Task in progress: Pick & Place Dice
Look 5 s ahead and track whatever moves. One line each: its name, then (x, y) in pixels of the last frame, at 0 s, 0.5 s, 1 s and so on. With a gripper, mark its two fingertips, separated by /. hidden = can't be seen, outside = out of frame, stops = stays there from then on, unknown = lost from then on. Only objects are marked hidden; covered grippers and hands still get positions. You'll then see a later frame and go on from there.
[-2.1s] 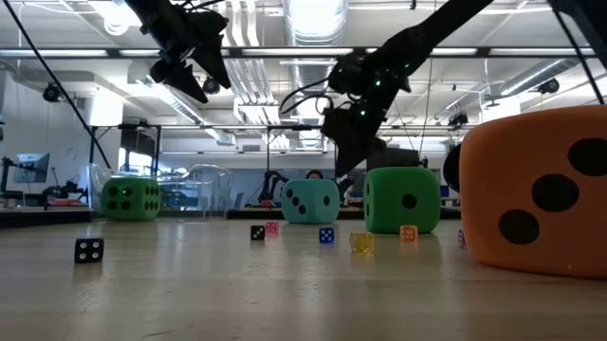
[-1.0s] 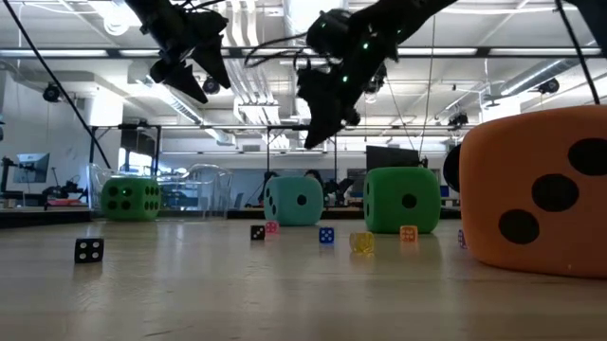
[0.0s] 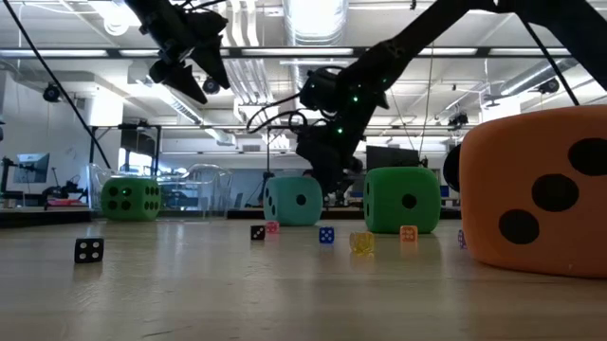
large teal foam die: (293, 201) (271, 200) (262, 200) stops
robot's left gripper: (207, 102)/(228, 88) (206, 103)/(227, 89) (207, 103)/(225, 90) (234, 105)/(237, 101) (264, 145)/(262, 142) (276, 165)/(272, 164) (270, 168)/(267, 171) (269, 171)/(265, 172) (269, 179)/(266, 182) (275, 170)/(273, 172) (269, 178)/(268, 179)
robot's right gripper: (312, 196)/(313, 196) (294, 190)/(294, 190) (311, 127)/(312, 127) (374, 59)/(374, 61) (399, 46)/(398, 47) stops

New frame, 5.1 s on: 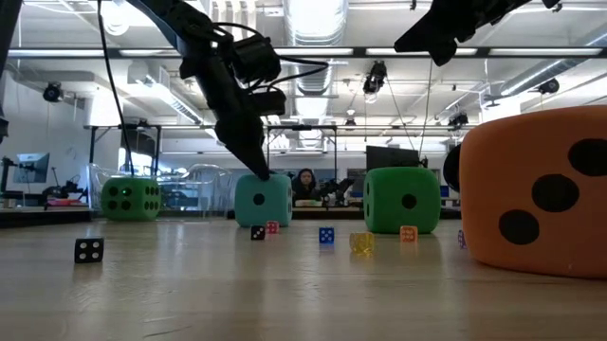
robot's left gripper: (269, 178)/(267, 180) (272, 175)/(271, 176) (270, 174)/(271, 178) (269, 175)/(272, 178) (267, 176)/(272, 178) (265, 183)/(269, 187) (274, 178)/(275, 180) (278, 162)/(277, 163) (277, 149)/(278, 144) (281, 164)/(279, 163) (280, 166)/(278, 166)

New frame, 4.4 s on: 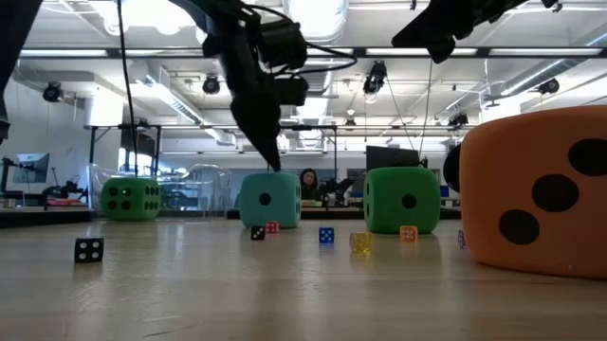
robot's left gripper: (280, 168)/(279, 167) (276, 165)/(274, 164) (279, 175)/(277, 176) (278, 168)/(276, 167) (274, 176)/(274, 175) (276, 177)/(274, 176) (278, 175)/(275, 176) (278, 183)/(276, 187) (284, 179)/(279, 180) (287, 176)/(280, 178) (289, 166)/(285, 166)

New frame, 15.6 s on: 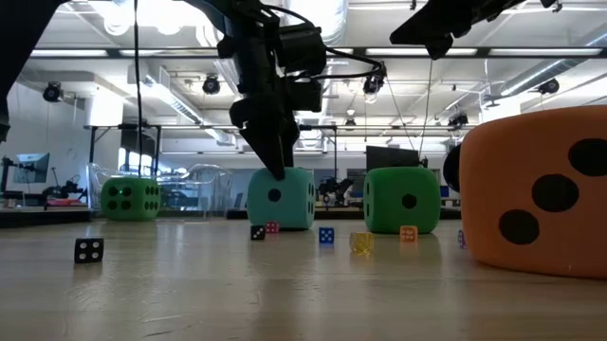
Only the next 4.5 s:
large teal foam die: (281, 199) (282, 199) (284, 199) (284, 200) (285, 200) (274, 175) (217, 149) (160, 124) (137, 129) (132, 149)
robot's left gripper: (290, 186)/(279, 186) (288, 189)/(281, 187) (286, 190)/(285, 187) (286, 190)/(285, 188) (287, 189)/(288, 189) (273, 156)/(278, 154) (212, 102)/(225, 100) (148, 101)/(170, 104) (131, 113)/(155, 119) (126, 134)/(154, 141)

